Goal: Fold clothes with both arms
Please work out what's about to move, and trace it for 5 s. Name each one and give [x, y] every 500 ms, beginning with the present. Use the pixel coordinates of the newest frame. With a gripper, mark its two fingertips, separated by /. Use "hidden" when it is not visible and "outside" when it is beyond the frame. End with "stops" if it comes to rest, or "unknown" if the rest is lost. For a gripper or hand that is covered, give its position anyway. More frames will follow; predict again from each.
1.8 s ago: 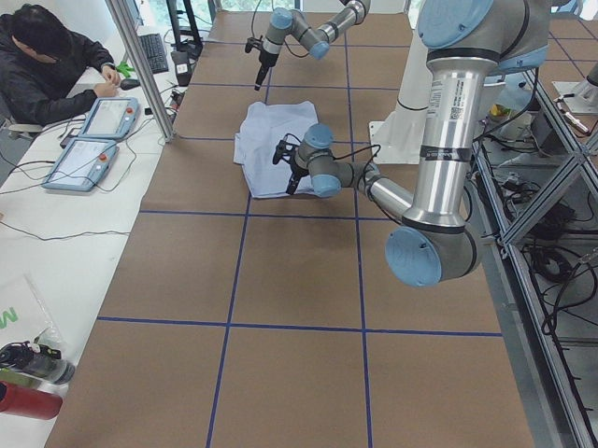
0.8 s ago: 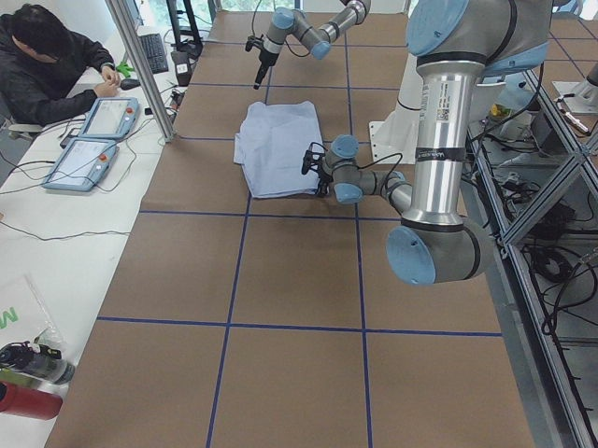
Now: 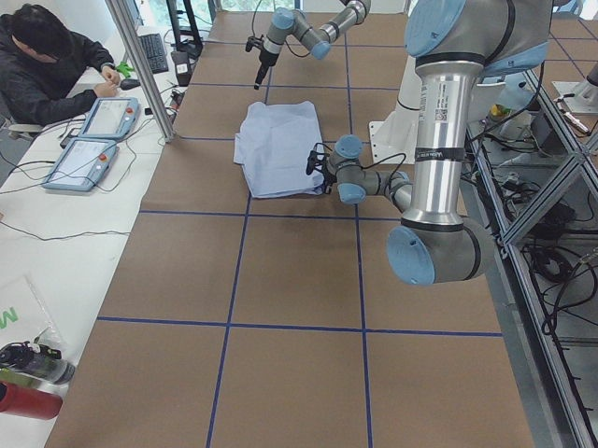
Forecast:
light blue shirt: [278, 150] [272, 155] [262, 159] [248, 162] [246, 162] stops
robot's left gripper: [323, 189]/[324, 186] [306, 196]/[306, 195] [241, 202]/[241, 202] [190, 187]/[190, 187] [179, 179]/[185, 172] [193, 187]/[206, 170] [199, 189]/[212, 171] stops
robot's right gripper: [256, 91]/[260, 81] [256, 91]/[261, 81] [257, 92]/[261, 82] [257, 92]/[262, 83] [259, 95]/[264, 86] [272, 113]/[282, 106] [290, 130]/[303, 124] [291, 137]/[303, 131] [290, 140]/[303, 133] stops

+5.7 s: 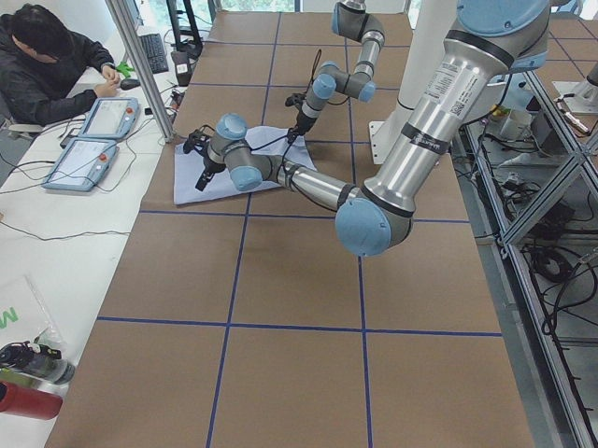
robot's left gripper: [201, 190]/[213, 172] [201, 190]/[213, 172] [201, 190]/[214, 172] [201, 191]/[214, 173] [202, 191]/[214, 173] [202, 191]/[214, 173] [202, 191]/[214, 173] [202, 191]/[214, 173] [202, 189]/[214, 172] [239, 168]/[247, 147] [300, 156]/[300, 134]
robot's right gripper: [289, 144]/[298, 139] [291, 144]/[296, 142] [293, 141]/[295, 140] [290, 134]/[300, 125] [289, 135]/[300, 126] [292, 137]/[302, 129] [293, 139]/[302, 132] [294, 138]/[299, 135] [296, 134]/[296, 134] [299, 122]/[299, 122] [300, 122]/[301, 122]

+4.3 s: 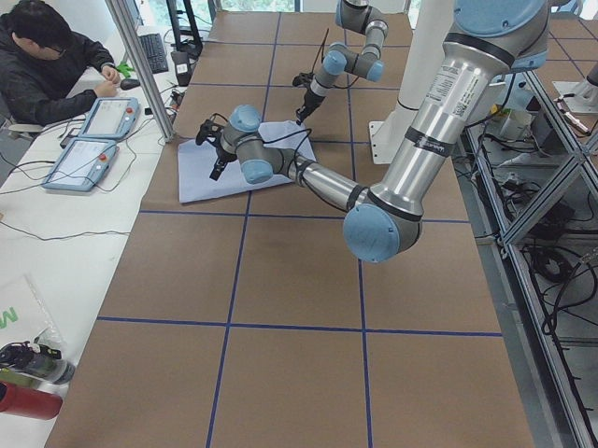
light blue shirt: [246, 161] [248, 161] [249, 160] [249, 160] [249, 160] [249, 160] [252, 158] [272, 149] [292, 139] [292, 143] [291, 147]
robot's left gripper: [216, 178]/[226, 158] [284, 157]/[287, 135] [311, 165]/[308, 144] [315, 174]/[312, 155] [319, 174]/[317, 154] [321, 173]/[318, 156] [322, 167]/[322, 164] [328, 138]/[328, 138] [342, 103]/[342, 103] [325, 109]/[325, 109] [288, 133]/[288, 133]
robot's right gripper: [298, 125]/[298, 125] [300, 122]/[301, 122] [300, 122]/[300, 122] [300, 122]/[300, 121] [300, 121]/[300, 121] [300, 121]/[300, 121] [300, 121]/[300, 121] [311, 108]/[311, 108] [333, 83]/[333, 83] [329, 83]/[329, 83] [299, 98]/[299, 98]

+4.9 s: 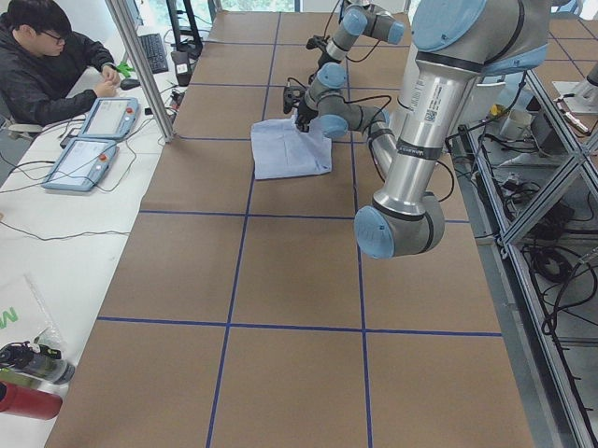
light blue shirt: [292, 147] [288, 147] [285, 146] [281, 146] stops
robot's left gripper: [295, 128]/[295, 128] [275, 145]/[275, 145] [262, 157]/[262, 157] [254, 166]/[254, 166] [253, 168]/[253, 167] [246, 169]/[251, 155] [242, 185]/[254, 168] [223, 232]/[244, 215] [232, 303]/[247, 276] [261, 346]/[274, 314] [257, 334]/[265, 298]
robot's right gripper: [307, 95]/[307, 94] [278, 112]/[278, 112] [258, 124]/[258, 124] [252, 129]/[253, 129] [251, 130]/[254, 128] [244, 120]/[253, 110] [256, 74]/[258, 62] [272, 25]/[269, 15] [291, 13]/[289, 4] [298, 14]/[296, 5] [305, 11]/[304, 3]

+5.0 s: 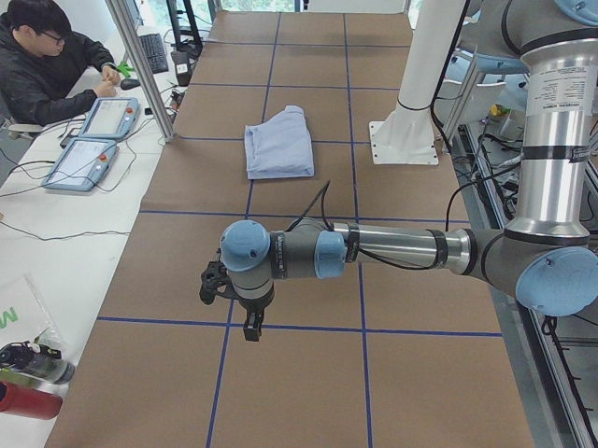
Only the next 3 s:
robot's left gripper: [257, 333]/[264, 297] [249, 318]/[258, 283] [254, 322]/[263, 287] [257, 325]/[266, 290] stops

